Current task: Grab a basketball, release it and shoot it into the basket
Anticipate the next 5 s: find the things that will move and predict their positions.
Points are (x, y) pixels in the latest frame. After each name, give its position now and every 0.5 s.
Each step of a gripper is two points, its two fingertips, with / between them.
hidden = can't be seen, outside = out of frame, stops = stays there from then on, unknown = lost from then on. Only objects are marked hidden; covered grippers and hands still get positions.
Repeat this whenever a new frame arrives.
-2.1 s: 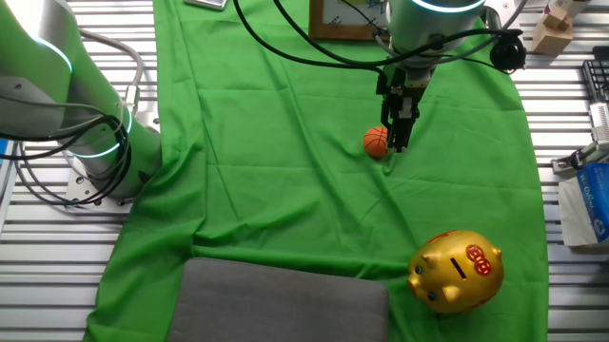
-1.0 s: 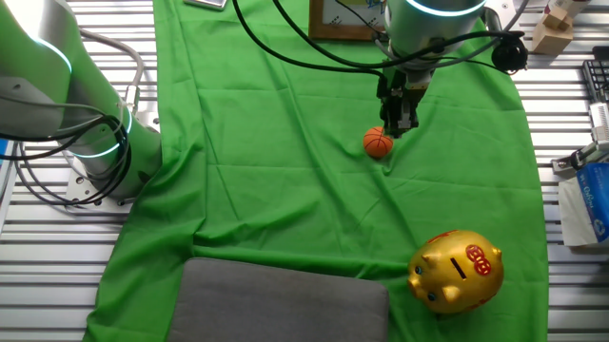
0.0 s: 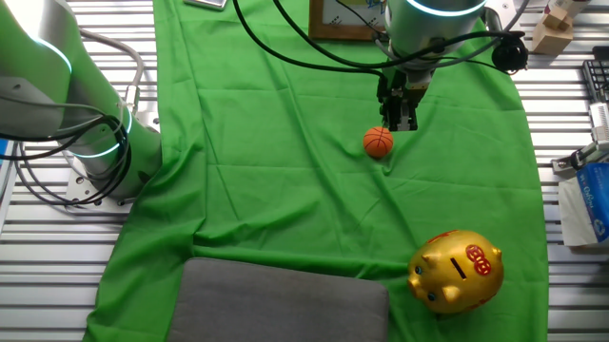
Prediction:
gripper: (388, 124)/(388, 124) (388, 124)/(388, 124) (388, 124)/(388, 124) (389, 124)/(389, 124) (388, 124)/(388, 124) (387, 124)/(387, 124) (385, 124)/(385, 124) (385, 127)/(385, 127) (389, 132)/(389, 132) (407, 137)/(407, 137) (403, 126)/(408, 130)

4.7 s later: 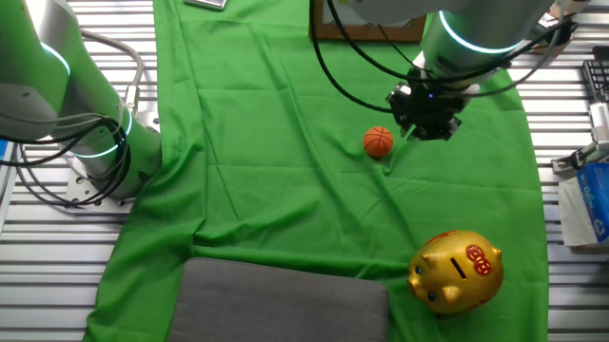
gripper: (408, 135)/(408, 135) (402, 125)/(410, 130) (395, 124)/(411, 136) (380, 111)/(421, 139) (375, 109)/(417, 140) (379, 114)/(411, 139) (377, 114)/(413, 138) (369, 121)/(411, 148) (365, 128)/(407, 153) (364, 129)/(405, 155) (367, 133)/(399, 154)

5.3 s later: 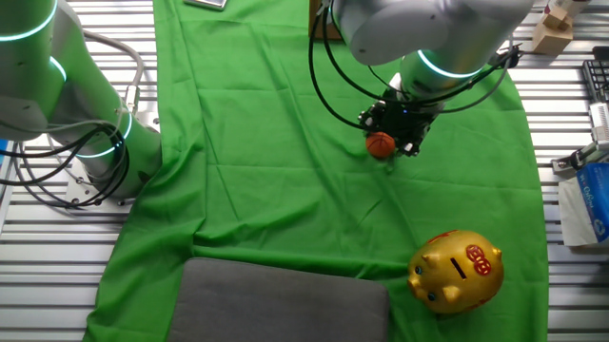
small orange basketball: (381, 143) (381, 143) (383, 142) (387, 132) (390, 126) (390, 121) (391, 119) stops
gripper: (368, 134)/(398, 154) (373, 138)/(392, 152) (375, 135)/(394, 150) (378, 126)/(398, 142) (380, 119)/(400, 135) (380, 114)/(400, 130) stops

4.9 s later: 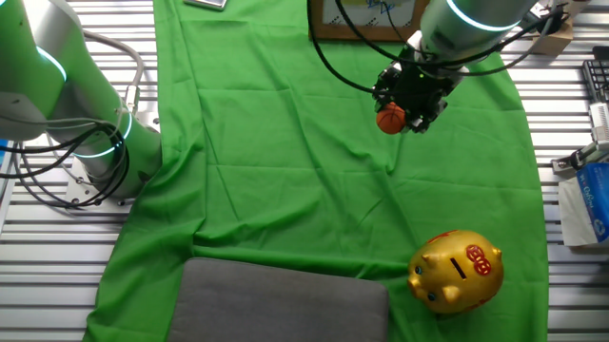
small orange basketball: (392, 118) (393, 112) (396, 96) (404, 69) (403, 62) (404, 61) (404, 62) (404, 62) (402, 53) (405, 31) (410, 17)
gripper: (382, 111)/(402, 128) (381, 109)/(401, 127) (387, 79)/(407, 99) (394, 56)/(414, 77) (392, 54)/(412, 74) (391, 55)/(412, 74) (392, 55)/(413, 74) (391, 55)/(412, 75) (390, 43)/(411, 63) (394, 18)/(414, 39) (401, 10)/(421, 31)

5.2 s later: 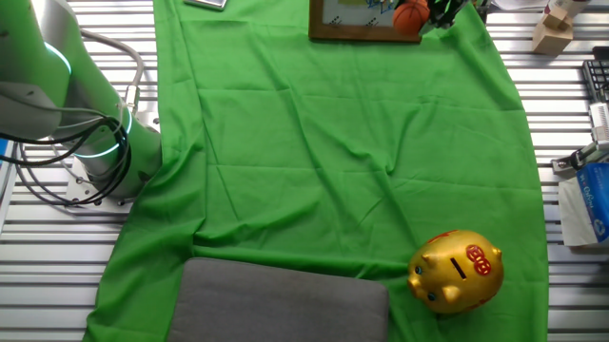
gripper: (400, 10)/(420, 31) (397, 13)/(418, 33) (399, 11)/(417, 34) (398, 11)/(417, 34) (397, 11)/(418, 33) (398, 11)/(418, 32) (396, 8)/(417, 30) outside outside outside outside

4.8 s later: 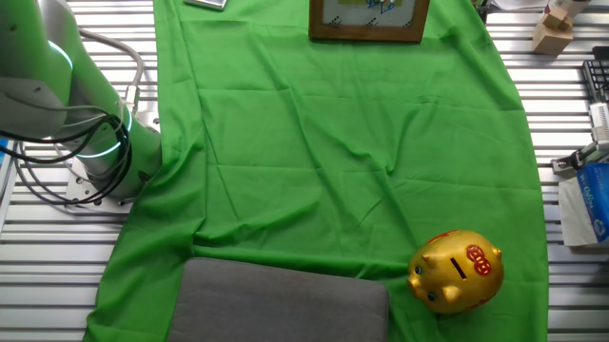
small orange basketball: hidden hidden (371, 120) (355, 295) hidden hidden hidden hidden hidden hidden hidden

